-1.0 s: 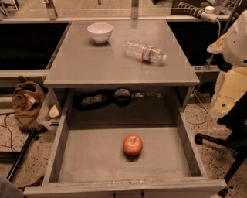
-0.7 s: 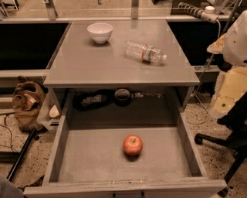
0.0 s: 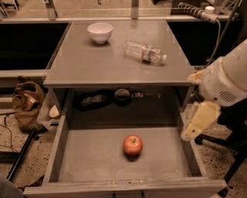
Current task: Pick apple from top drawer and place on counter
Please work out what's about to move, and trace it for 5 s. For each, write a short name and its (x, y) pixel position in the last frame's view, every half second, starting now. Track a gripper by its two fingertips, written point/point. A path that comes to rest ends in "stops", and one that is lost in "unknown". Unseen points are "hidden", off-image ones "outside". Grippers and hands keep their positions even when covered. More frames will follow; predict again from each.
robot gripper: (184, 138)/(188, 79) (172, 140)/(176, 84) (159, 142)/(164, 89) (146, 144)/(153, 94) (132, 144)/(144, 98) (129, 145)/(144, 101) (129, 148)/(144, 104) (128, 152)/(145, 110) (125, 159)/(143, 117) (122, 161)/(141, 120) (122, 158)/(137, 126)

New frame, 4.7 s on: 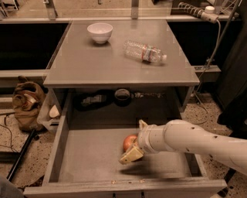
red apple: (133, 145) (133, 145) (134, 141) (134, 131) (129, 109) (123, 90) (122, 77) (122, 67) (123, 65) stops
robot gripper: (121, 162)/(140, 121) (122, 155)/(135, 129) (124, 149)/(134, 128) (124, 140)/(134, 119) (118, 119)/(128, 98) (112, 99)/(123, 79) (111, 86)/(122, 66) (111, 76)/(123, 57) (112, 72)/(124, 55) (112, 70)/(125, 53) (112, 69)/(125, 53)

